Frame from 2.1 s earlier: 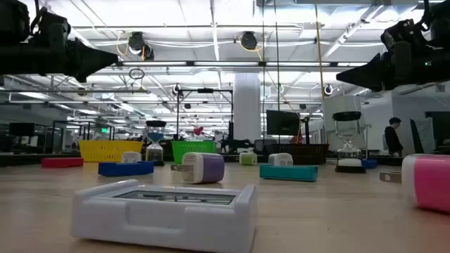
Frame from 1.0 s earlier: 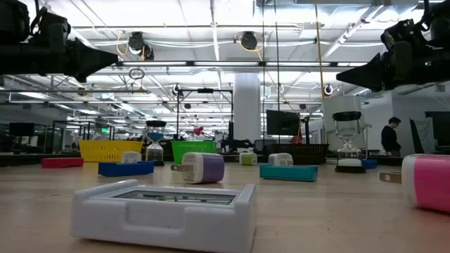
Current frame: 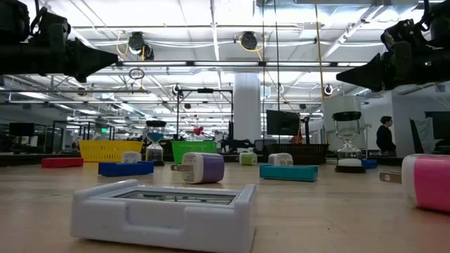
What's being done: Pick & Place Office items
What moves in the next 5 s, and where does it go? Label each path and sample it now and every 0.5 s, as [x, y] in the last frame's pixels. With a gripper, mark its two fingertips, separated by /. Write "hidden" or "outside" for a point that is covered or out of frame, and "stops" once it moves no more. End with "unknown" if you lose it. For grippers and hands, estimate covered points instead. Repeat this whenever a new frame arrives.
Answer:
robot's right gripper: [339, 91]/[339, 91] [339, 91]/[339, 91] [339, 91]/[339, 91] [339, 91]/[339, 91] [338, 91]/[338, 91] [343, 42]/[343, 42] [319, 60]/[319, 60] [294, 83]/[294, 83] [277, 90]/[278, 90] [266, 111]/[275, 115] [277, 148]/[289, 149]

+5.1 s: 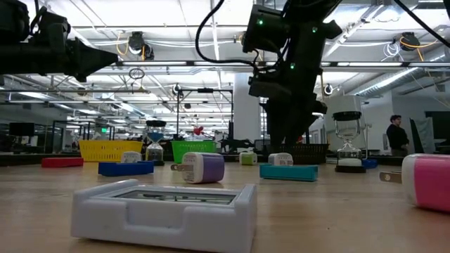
purple and white charger: [281, 162] [281, 162] [292, 162] [308, 163] [309, 163] [309, 163] [309, 163] [313, 161] [289, 128] hidden hidden
robot's right gripper: [276, 149]/[289, 150] [272, 148]/[287, 149] [273, 164]/[284, 163] [277, 151]/[280, 151] [305, 145]/[308, 145] [306, 165]/[308, 162] [311, 165]/[311, 163] [311, 169]/[312, 167] [278, 125]/[283, 125] [274, 133]/[281, 133] [274, 149]/[282, 149]

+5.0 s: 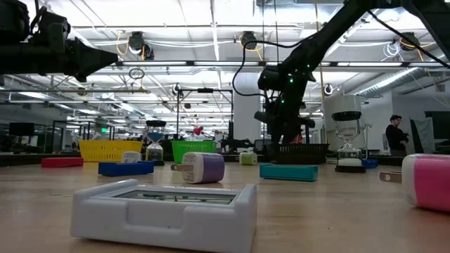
robot's left gripper: [119, 58]/[118, 57] [119, 58]/[118, 57] [119, 58]/[118, 57] [119, 58]/[118, 57] [117, 48]/[117, 46] [133, 64]/[133, 64] [148, 74]/[148, 72] [153, 95]/[158, 90] [160, 115]/[171, 113] [155, 121]/[166, 120] [156, 139]/[163, 141]
robot's right gripper: [275, 148]/[282, 148] [273, 146]/[283, 146] [263, 106]/[263, 106] [263, 71]/[263, 71] [262, 59]/[262, 59] [262, 49]/[262, 49] [262, 55]/[262, 55] [262, 58]/[262, 59] stops

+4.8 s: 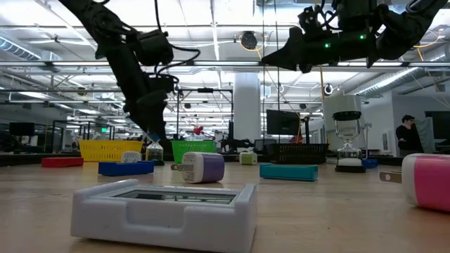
hourglass with blue sand: [155, 143] [152, 132] [137, 111] [120, 114] [112, 131] [110, 138] [108, 144] stops
robot's left gripper: [155, 138]/[164, 140] [157, 138]/[162, 139] [137, 94]/[146, 94] [110, 116]/[121, 118] [106, 127]/[119, 128] [103, 132]/[118, 133] [100, 135]/[118, 138] [104, 126]/[123, 130] [128, 122]/[133, 123] [117, 138]/[117, 138] [114, 143]/[114, 143]

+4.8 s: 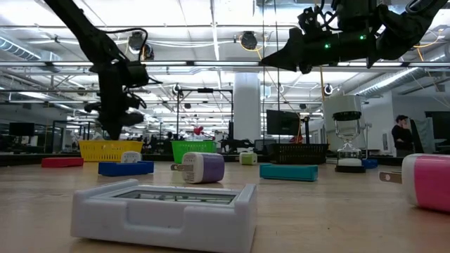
teal digital timer: [288, 173] [288, 173] [288, 173] [288, 173] [288, 173] [288, 173] [288, 173] [286, 170] [283, 167] [277, 163] [267, 157]
robot's left gripper: [116, 141]/[116, 141] [114, 148]/[114, 148] [111, 146]/[112, 146] [110, 145]/[110, 145] [133, 124]/[133, 124] [165, 102]/[165, 102] [160, 88]/[160, 87] [157, 90]/[156, 89] [158, 94]/[157, 93] stops
robot's right gripper: [262, 60]/[262, 60] [262, 60]/[262, 60] [262, 60]/[262, 60] [262, 60]/[262, 60] [262, 62]/[262, 62] [262, 69]/[262, 69] [269, 81]/[269, 81] [286, 104]/[288, 107] [298, 155]/[306, 155] [289, 170]/[296, 169] [283, 167]/[284, 166]

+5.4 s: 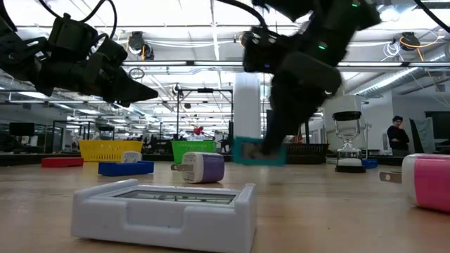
teal digital timer: [259, 152] [216, 109] [202, 96] [201, 126] hidden hidden hidden hidden hidden hidden hidden
robot's left gripper: [157, 94]/[157, 93] [157, 94]/[157, 93] [157, 94]/[157, 93] [158, 94]/[157, 93] [158, 93]/[157, 93] [158, 93]/[157, 93] [158, 93]/[157, 93] [158, 93]/[157, 93] [158, 93]/[157, 93] [159, 85]/[159, 84] [166, 98]/[165, 97]
robot's right gripper: [261, 150]/[261, 150] [209, 100]/[211, 100] [207, 101]/[209, 101] [202, 134]/[204, 133] [200, 138]/[203, 137] [205, 138]/[208, 137] [208, 89]/[208, 89] [263, 65]/[263, 66] [290, 59]/[290, 59] [299, 60]/[299, 60] [315, 69]/[315, 69]

